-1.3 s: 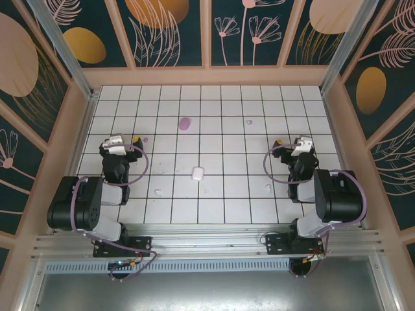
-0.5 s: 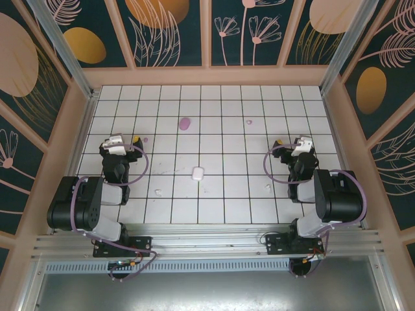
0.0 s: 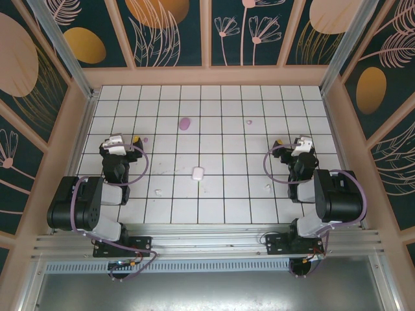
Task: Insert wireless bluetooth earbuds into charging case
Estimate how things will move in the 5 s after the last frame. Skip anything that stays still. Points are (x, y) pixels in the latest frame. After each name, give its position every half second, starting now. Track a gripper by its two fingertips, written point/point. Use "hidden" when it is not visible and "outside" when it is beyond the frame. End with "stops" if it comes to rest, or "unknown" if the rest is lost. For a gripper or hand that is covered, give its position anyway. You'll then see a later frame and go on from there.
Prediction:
white charging case: (198, 173) (198, 173) (198, 173) (198, 173) hidden hidden hidden hidden hidden (208, 162) (208, 165)
robot's left gripper: (111, 140)/(134, 136) (111, 140)/(134, 136) (103, 130)/(127, 124) (139, 148)/(159, 144) (177, 165)/(198, 167) (187, 172)/(208, 175) (193, 175)/(205, 177) (194, 171)/(203, 173) (194, 163)/(202, 167) (202, 161)/(208, 168) (204, 163)/(210, 170)
robot's right gripper: (281, 140)/(304, 142) (281, 140)/(304, 142) (288, 120)/(309, 124) (246, 138)/(266, 141) (234, 159)/(253, 162) (233, 163)/(251, 166) (232, 163)/(251, 166) (232, 162)/(250, 166) (225, 153)/(240, 153) (216, 158)/(224, 154) (211, 162)/(214, 160)

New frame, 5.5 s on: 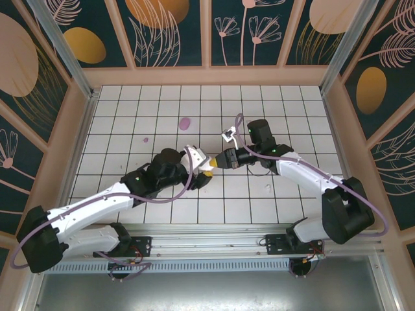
white charging case: (206, 164) (217, 145) (217, 143) (217, 140) (216, 140) (215, 141) (205, 146) (199, 157) (198, 164) stops
robot's left gripper: (199, 157)/(211, 172) (196, 144)/(212, 158) (207, 143)/(213, 149) (214, 143)/(214, 145) (213, 143)/(214, 144) (213, 144)/(213, 144) (201, 146)/(202, 147) (193, 158)/(193, 159) (195, 167)/(195, 168) stops
robot's right gripper: (211, 162)/(212, 161) (223, 143)/(224, 142) (230, 138)/(231, 137) (225, 140)/(225, 139) (224, 140)/(225, 139) (222, 140)/(223, 139) (222, 136)/(228, 130) (207, 156)/(212, 146) (200, 164)/(206, 152) stops

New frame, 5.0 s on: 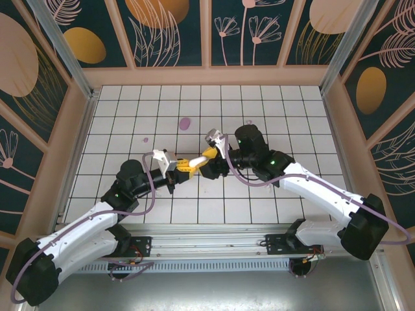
white charging case: (198, 162) (198, 160) (198, 159) (198, 158) (197, 159) (188, 157) (167, 152) (147, 146) (133, 143) (131, 144) (128, 145)
robot's left gripper: (194, 165)/(194, 166) (194, 163)/(195, 164) (194, 162)/(195, 163) (194, 162)/(195, 163) (195, 165)/(196, 166) (189, 161)/(190, 162) (173, 156)/(174, 157) (144, 150)/(146, 151) (128, 150)/(130, 151) stops
robot's right gripper: (197, 164)/(202, 152) (198, 162)/(204, 150) (198, 160)/(205, 148) (199, 158)/(205, 147) (200, 152)/(208, 142) (202, 147)/(210, 137) (213, 139)/(222, 138) (182, 161)/(190, 161) (155, 183)/(163, 180) (152, 188)/(160, 184) (152, 189)/(160, 185)

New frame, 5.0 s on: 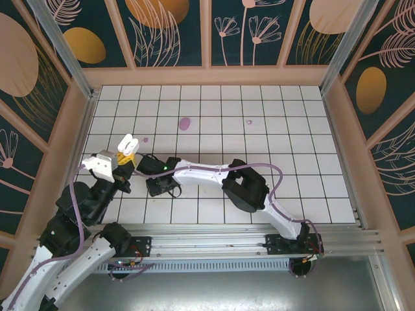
white charging case: (128, 145) (128, 145) (128, 145) (130, 145) (146, 145) (166, 149) (181, 150) (191, 149) (193, 148) (195, 146) (198, 144)
robot's left gripper: (127, 153)/(129, 154) (127, 153)/(129, 154) (126, 153)/(128, 154) (127, 153)/(129, 154) (143, 150)/(145, 150) (165, 155)/(167, 156) (179, 155)/(180, 156) (189, 154)/(190, 155) (193, 153)/(194, 154) (194, 152)/(195, 153) (197, 150)/(198, 151)
robot's right gripper: (152, 189)/(160, 185) (152, 191)/(159, 187) (153, 190)/(158, 187) (159, 187)/(163, 185) (185, 162)/(190, 161) (213, 146)/(218, 145) (221, 130)/(226, 129) (218, 125)/(223, 124) (211, 130)/(216, 128) (202, 135)/(206, 133) (196, 140)/(199, 138)

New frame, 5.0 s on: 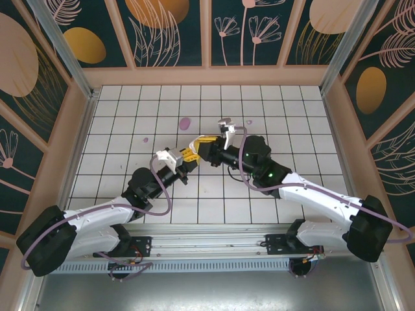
white charging case: (198, 144) (198, 144) (199, 143) (200, 143) (198, 142) (195, 140) (193, 140) stops
robot's left gripper: (197, 150)/(198, 151) (199, 150)/(200, 151) (198, 150)/(199, 151) (199, 149)/(200, 150) (198, 148)/(199, 150) (194, 145)/(195, 146) (192, 145)/(193, 146) (190, 146)/(191, 147) stops
robot's right gripper: (196, 140)/(199, 138) (193, 144)/(196, 141) (196, 141)/(200, 137) (196, 141)/(200, 137) (195, 141)/(199, 136) (192, 140)/(196, 136) (190, 139)/(194, 136) (189, 140)/(192, 137) stops

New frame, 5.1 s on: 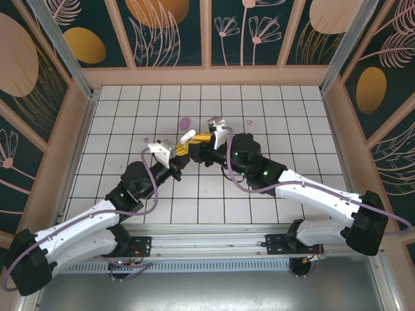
white charging case: (189, 140) (192, 141) (195, 141) (195, 143) (202, 146) (206, 149) (207, 149) (207, 150) (207, 150) (206, 150) (204, 151)
robot's left gripper: (187, 146)/(189, 147) (190, 147)/(191, 148) (193, 148)/(194, 149) (193, 149)/(195, 150) (200, 152)/(201, 154) (203, 155)/(204, 156) stops
robot's right gripper: (187, 140)/(195, 135) (191, 141)/(198, 136) (185, 146)/(187, 145) (188, 145)/(189, 144) (202, 142)/(206, 138) (204, 151)/(209, 147) (205, 150)/(208, 147) (205, 152)/(210, 147) (206, 154)/(212, 147) (205, 148)/(207, 145) (200, 149)/(201, 149)

